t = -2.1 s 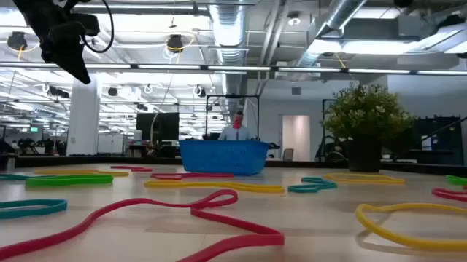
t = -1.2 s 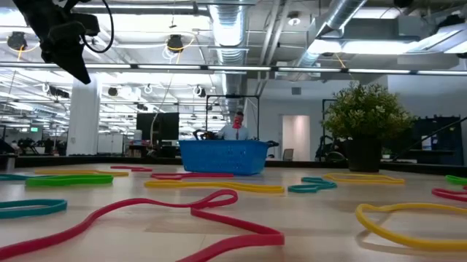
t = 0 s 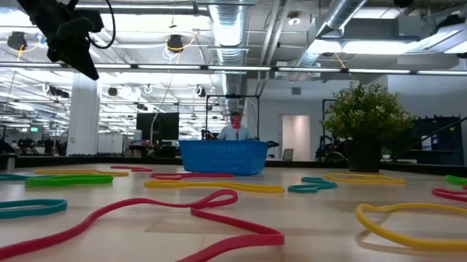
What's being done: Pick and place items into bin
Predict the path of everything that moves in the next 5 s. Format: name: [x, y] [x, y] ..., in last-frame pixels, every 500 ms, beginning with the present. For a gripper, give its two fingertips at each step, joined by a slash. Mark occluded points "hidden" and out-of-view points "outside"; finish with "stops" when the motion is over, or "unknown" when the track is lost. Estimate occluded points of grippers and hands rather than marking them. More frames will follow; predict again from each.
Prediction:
robot's left gripper: [97, 79]/[97, 79] [136, 55]/[136, 55] [149, 83]/[149, 83] [134, 118]/[131, 117] [130, 152]/[126, 152] [127, 169]/[123, 170] [129, 167]/[126, 168] [129, 167]/[127, 167] [128, 157]/[126, 158] [122, 166]/[119, 167] [128, 166]/[126, 167]

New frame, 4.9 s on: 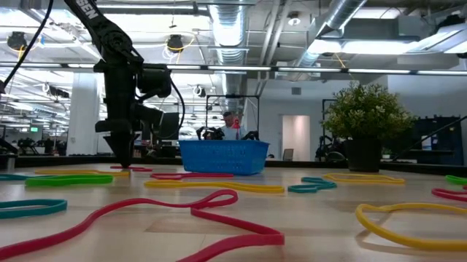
red rubber band: [131, 169] [131, 168] [131, 168] [134, 164] [152, 143] [178, 95] [198, 94] [216, 105] [210, 121] [204, 135] hidden
robot's left gripper: [128, 165]/[126, 167] [125, 172]/[122, 173] [124, 173]/[123, 173] [134, 156]/[134, 156] [158, 114]/[158, 114] [185, 63]/[185, 63] [196, 49]/[196, 49] [215, 80]/[215, 80] [200, 105]/[200, 105] [203, 124]/[203, 124] [204, 122]/[204, 123]

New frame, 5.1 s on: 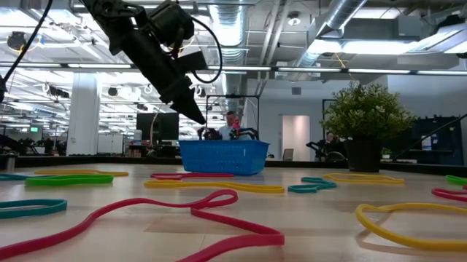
robot's left gripper: [204, 122]/[205, 122] [206, 118]/[206, 119] [172, 104]/[169, 101] [167, 99]/[159, 96] [179, 98]/[168, 93] [167, 132]/[154, 129] [173, 156]/[160, 155] [169, 173]/[158, 174] [162, 183]/[154, 185] [160, 186]/[151, 188] [148, 190]/[148, 190]
robot's right gripper: outside outside outside outside outside [323, 27]/[314, 37] [303, 29]/[296, 37] [300, 27]/[293, 35] [299, 26]/[292, 34] [296, 21]/[290, 29] [296, 21]/[290, 29]

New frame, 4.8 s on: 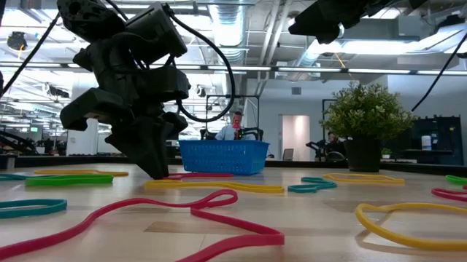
red rubber band: [192, 176] [192, 175] [192, 157] [194, 146] [197, 135] [199, 124] [202, 129] [214, 129] [208, 132] hidden hidden
robot's left gripper: [150, 189]/[148, 190] [159, 177]/[159, 177] [175, 123]/[175, 123] [193, 62]/[193, 62] [202, 70]/[202, 70] [202, 92]/[202, 92] [209, 99]/[209, 99] [214, 100]/[214, 100] [208, 104]/[208, 104] [210, 103]/[208, 105] [207, 91]/[204, 93]

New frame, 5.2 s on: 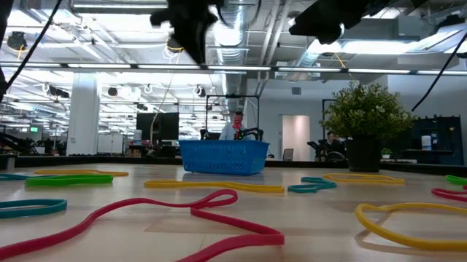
red rubber band: [150, 229] [150, 229] [150, 229] [150, 229] [149, 228] [148, 228] [147, 228] [146, 223] [193, 101] [202, 63] [220, 119]
robot's left gripper: [202, 59]/[200, 59] outside [232, 47]/[227, 45] [244, 151]/[209, 150] [231, 180]/[188, 180] [248, 199]/[209, 204] [237, 204]/[208, 210] [215, 200]/[214, 200] [220, 39]/[220, 39] [226, 35]/[226, 35] [233, 97]/[233, 97]
robot's right gripper: [297, 19]/[291, 29] outside/[301, 15] outside/[310, 1] outside/[309, 2] stops

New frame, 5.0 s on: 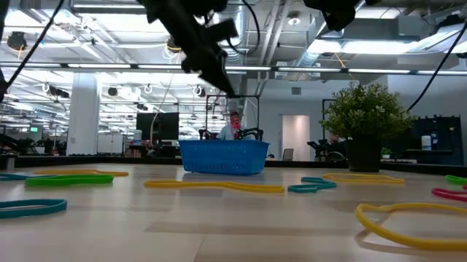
red rubber band: [220, 119] [217, 134] hidden hidden hidden hidden hidden hidden hidden hidden hidden
red rubber band: [456, 194] [456, 194] [456, 194] [456, 194] [456, 194] [456, 194] [456, 194] [456, 194] [444, 186] [378, 143] [313, 101]
robot's left gripper: [233, 97]/[233, 97] [229, 110]/[229, 110] [219, 114]/[218, 116] [216, 111]/[215, 113] [210, 35]/[209, 33] [204, 24]/[203, 21] stops
robot's right gripper: outside/[306, 0] outside/[306, 0] outside/[306, 0] outside/[306, 0] [357, 36]/[344, 52] outside/[448, 125] outside/[461, 182] outside outside [434, 172]/[434, 172] [314, 42]/[314, 42]

